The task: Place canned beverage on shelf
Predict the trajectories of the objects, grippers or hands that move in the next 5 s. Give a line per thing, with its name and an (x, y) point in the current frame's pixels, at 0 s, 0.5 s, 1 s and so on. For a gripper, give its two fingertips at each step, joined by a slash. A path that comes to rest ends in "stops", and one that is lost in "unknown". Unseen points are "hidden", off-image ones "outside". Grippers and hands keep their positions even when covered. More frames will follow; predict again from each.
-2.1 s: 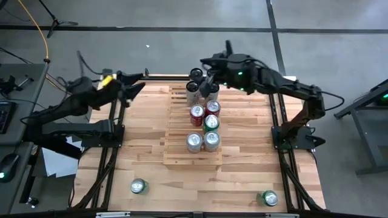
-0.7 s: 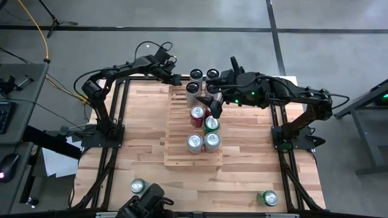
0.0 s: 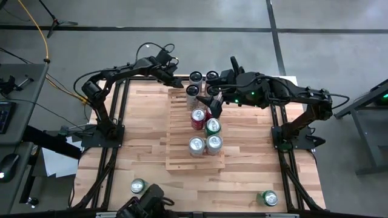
tall white printed can: hidden hidden hidden hidden (186, 87) (180, 88) (173, 88) (167, 88) stops
slatted wooden shelf: (195, 129) (195, 129) (195, 131) (195, 135) stops
silver soda can: (196, 147) (196, 147) (197, 149) (199, 153) stops
robot's left gripper: (177, 87)/(183, 88) (177, 86)/(183, 86) (180, 91)/(186, 92) (180, 92)/(185, 95) (177, 90)/(181, 95) (170, 88)/(175, 94) (163, 89)/(168, 96) (156, 89)/(162, 95) (157, 87)/(163, 95) (156, 85)/(164, 95) (154, 90)/(162, 99)

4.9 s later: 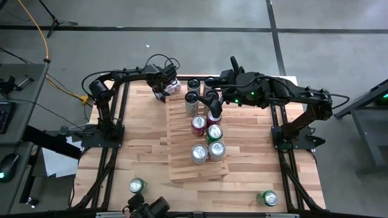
tall white printed can: (168, 89) (170, 91) (167, 85) (156, 67) (151, 53) (170, 77) (185, 99) (182, 94) (182, 95) (188, 90) (192, 79)
robot's left gripper: (155, 88)/(163, 98) (154, 94)/(160, 102) (155, 93)/(159, 99) (144, 75)/(151, 81) (136, 62)/(144, 69) (153, 76)/(159, 87) (171, 90)/(174, 102) (166, 85)/(170, 98) (167, 86)/(171, 99) (167, 87)/(172, 101) (144, 79)/(151, 93)
robot's right gripper: (197, 97)/(206, 83) (197, 97)/(206, 83) (197, 97)/(206, 83) (197, 96)/(206, 82) (195, 90)/(203, 73) (193, 91)/(200, 72) (192, 103)/(196, 84) (189, 106)/(191, 86) (186, 108)/(189, 89) (187, 103)/(189, 90) (203, 87)/(207, 74)

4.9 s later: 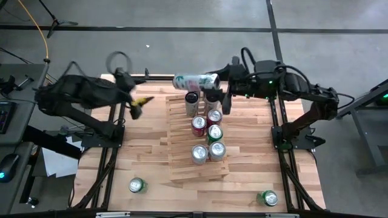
tall white printed can: (196, 82) (178, 64) (157, 72) (157, 78) (155, 79) (155, 79) (156, 80) (157, 80) (168, 85) (174, 93) (176, 94)
robot's left gripper: (147, 82)/(155, 97) (145, 76)/(140, 87) (155, 72)/(146, 80) (152, 64)/(144, 73) (158, 65)/(150, 73) (151, 62)/(146, 67) (134, 51)/(135, 57) (157, 68)/(162, 76) (174, 74)/(177, 84) (181, 83)/(184, 92) (183, 85)/(186, 94)
robot's right gripper: (202, 90)/(205, 77) (188, 75)/(192, 61) (168, 82)/(172, 68) (167, 90)/(171, 76) (163, 88)/(168, 75) (163, 89)/(168, 76) (177, 87)/(186, 67) (209, 75)/(221, 57) (208, 82)/(219, 64) stops

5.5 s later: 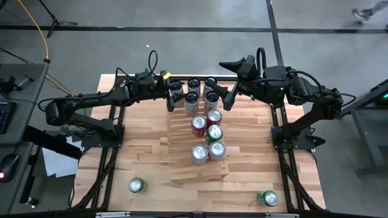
robot's left gripper: (185, 84)/(188, 94) (185, 80)/(188, 93) (184, 75)/(188, 89) (169, 59)/(173, 75) (140, 73)/(139, 87) (153, 86)/(154, 102) (155, 121)/(149, 136) (128, 161)/(131, 177) (134, 181)/(135, 199) (133, 175)/(133, 192) (135, 176)/(135, 192)
robot's right gripper: (208, 82)/(219, 64) (208, 82)/(219, 64) (208, 82)/(219, 64) (208, 83)/(219, 65) (209, 86)/(219, 67) (214, 90)/(223, 72) (215, 95)/(224, 76) (218, 89)/(228, 71) (221, 88)/(231, 71) stops

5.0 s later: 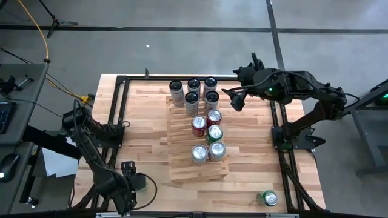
green soda can: hidden hidden (146, 154) (169, 143) (180, 144) (179, 144) (178, 144) (178, 144) (179, 144) (182, 144) (190, 141)
robot's left gripper: (135, 176)/(135, 192) (134, 175)/(133, 188) (138, 146)/(139, 159) (163, 132)/(163, 146) (176, 134)/(174, 148) (178, 134)/(175, 151) (172, 130)/(168, 146) (161, 128)/(161, 141) (167, 146)/(167, 146) (173, 146)/(173, 146) (180, 144)/(180, 144)

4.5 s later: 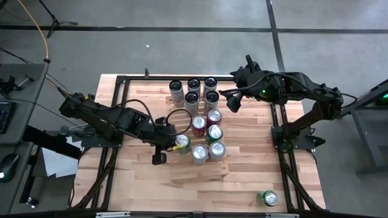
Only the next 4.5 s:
green soda can: (182, 144) (190, 141) (194, 139) (198, 140) stops
robot's left gripper: (173, 146)/(173, 146) (180, 144)/(180, 144) (184, 139)/(184, 139) (189, 139)/(189, 139) (181, 134)/(181, 134) (165, 111)/(165, 111) (165, 117)/(165, 117) stops
robot's right gripper: (219, 91)/(229, 75) (219, 91)/(229, 75) (219, 91)/(229, 75) (219, 91)/(229, 75) (219, 91)/(229, 75) (222, 102)/(230, 86) (250, 157)/(258, 145) (269, 196)/(285, 191) (266, 201)/(283, 195) (262, 203)/(278, 198)

